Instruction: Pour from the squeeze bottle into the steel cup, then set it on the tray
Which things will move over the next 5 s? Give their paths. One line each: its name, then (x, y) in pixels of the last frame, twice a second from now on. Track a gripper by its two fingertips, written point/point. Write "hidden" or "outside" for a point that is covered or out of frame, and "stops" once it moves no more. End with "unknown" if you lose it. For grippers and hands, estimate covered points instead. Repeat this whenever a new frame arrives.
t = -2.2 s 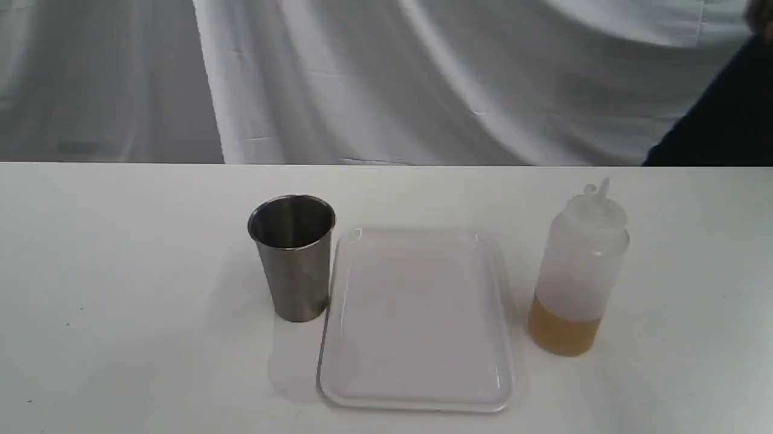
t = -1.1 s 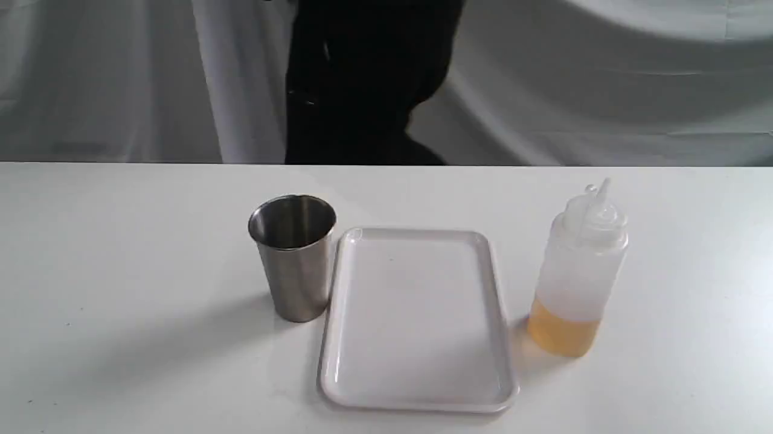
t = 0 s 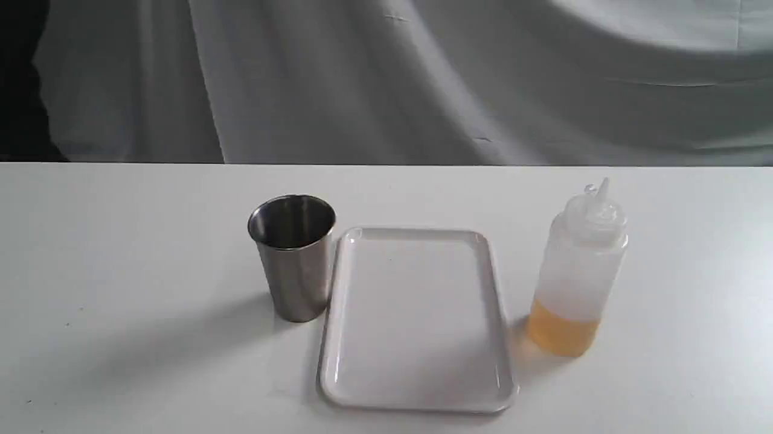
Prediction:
robot's right gripper: outside outside outside (768, 165)/(768, 165) (698, 205)/(698, 205) (696, 223)/(696, 223) (646, 292)/(646, 292) (595, 328)/(595, 328) (595, 343)/(614, 342) (550, 338)/(654, 325) (538, 327)/(640, 314)

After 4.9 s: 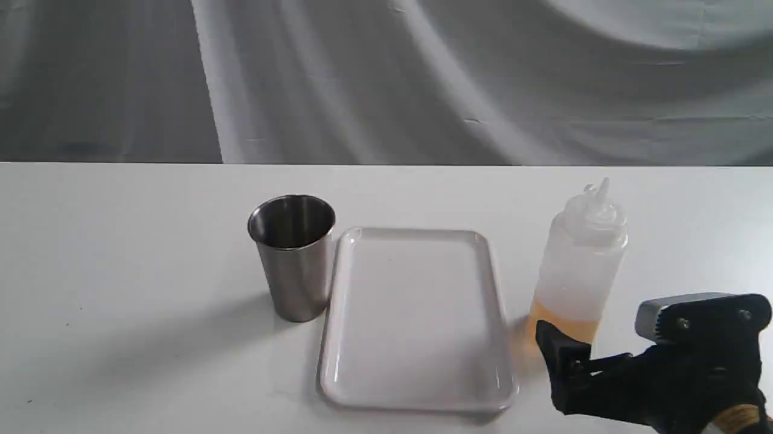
translucent squeeze bottle with amber liquid: (577, 277) (577, 277) (577, 277) (577, 277) (577, 277) (577, 277) (577, 277) (577, 277) (576, 277) (590, 250) (596, 169)
robot's right gripper: (544, 331)/(646, 318) (526, 327)/(623, 315) (536, 317)/(635, 308) (527, 310)/(622, 303) (528, 301)/(623, 299) (520, 285)/(614, 283) (526, 283)/(620, 283) (517, 271)/(610, 270) (533, 271)/(595, 270) (545, 277)/(611, 272) (547, 173)/(623, 159)

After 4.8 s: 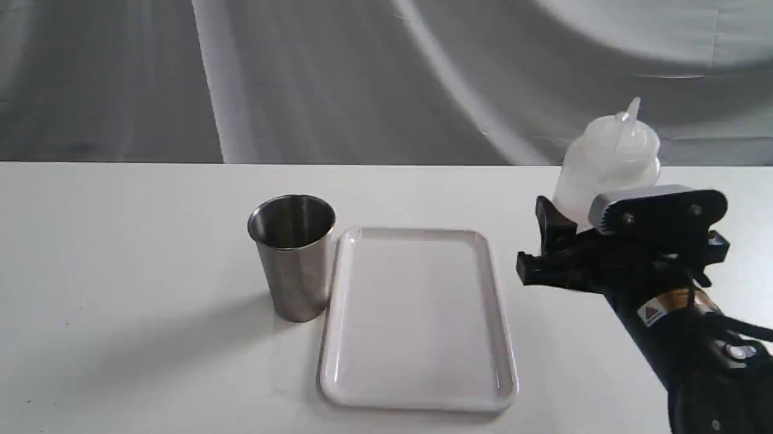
translucent squeeze bottle with amber liquid: (603, 203) (586, 119) (558, 68) (459, 5) (494, 32) (498, 84) (471, 129) (444, 172) (425, 182) stops
robot's right gripper: (545, 202)/(616, 193) (519, 142)/(598, 118) (495, 80)/(582, 44) outside (424, 20)/outside (441, 103)/(512, 59) (423, 163)/(483, 118) (420, 203)/(473, 155) (421, 214)/(461, 158) (418, 230)/(448, 170) (432, 216)/(452, 151)

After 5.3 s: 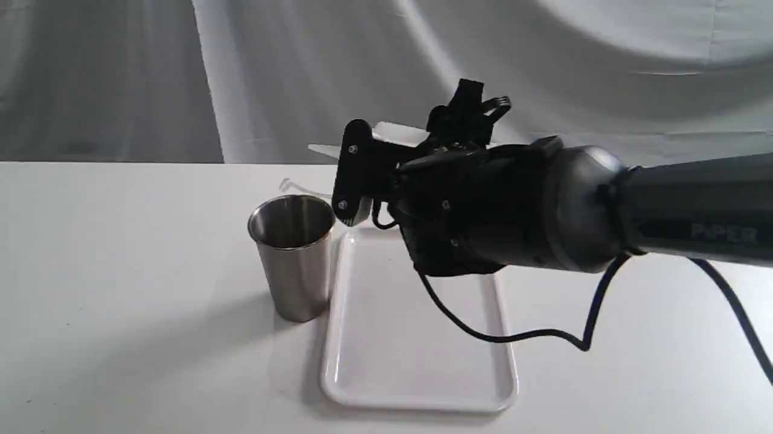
translucent squeeze bottle with amber liquid: (423, 176) (428, 171) (430, 159) (423, 147) (417, 138) (417, 132) stops
robot's right gripper: (440, 198)/(455, 133) (444, 196)/(449, 131) (442, 179)/(439, 114) (434, 162)/(429, 97) (433, 160)/(420, 97) (434, 154)/(417, 92) stops

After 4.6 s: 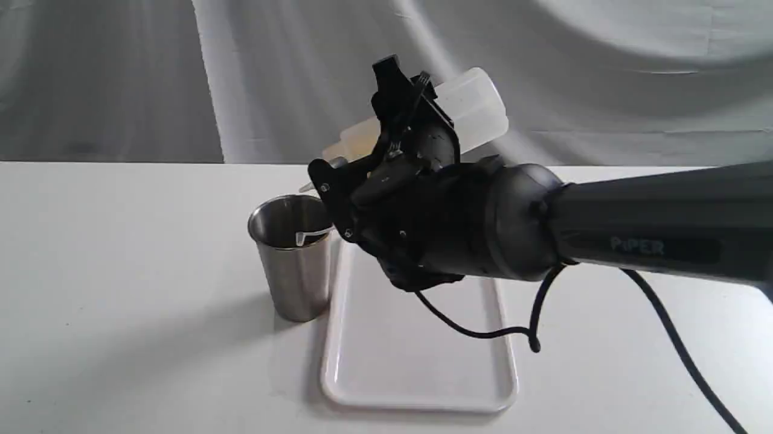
translucent squeeze bottle with amber liquid: (417, 130) (415, 132) (417, 128) (440, 99) (450, 88) (444, 99) (461, 116) (482, 154) (462, 198) (453, 228) (444, 258)
robot's right gripper: (437, 152)/(412, 92) (433, 153)/(416, 91) (422, 158)/(434, 96) (417, 114)/(478, 72) (440, 67)/(521, 36) (403, 82)/(481, 55) (376, 164)/(441, 127) (420, 169)/(488, 137) (403, 221)/(464, 193) (402, 227)/(460, 211) (402, 266)/(457, 249)

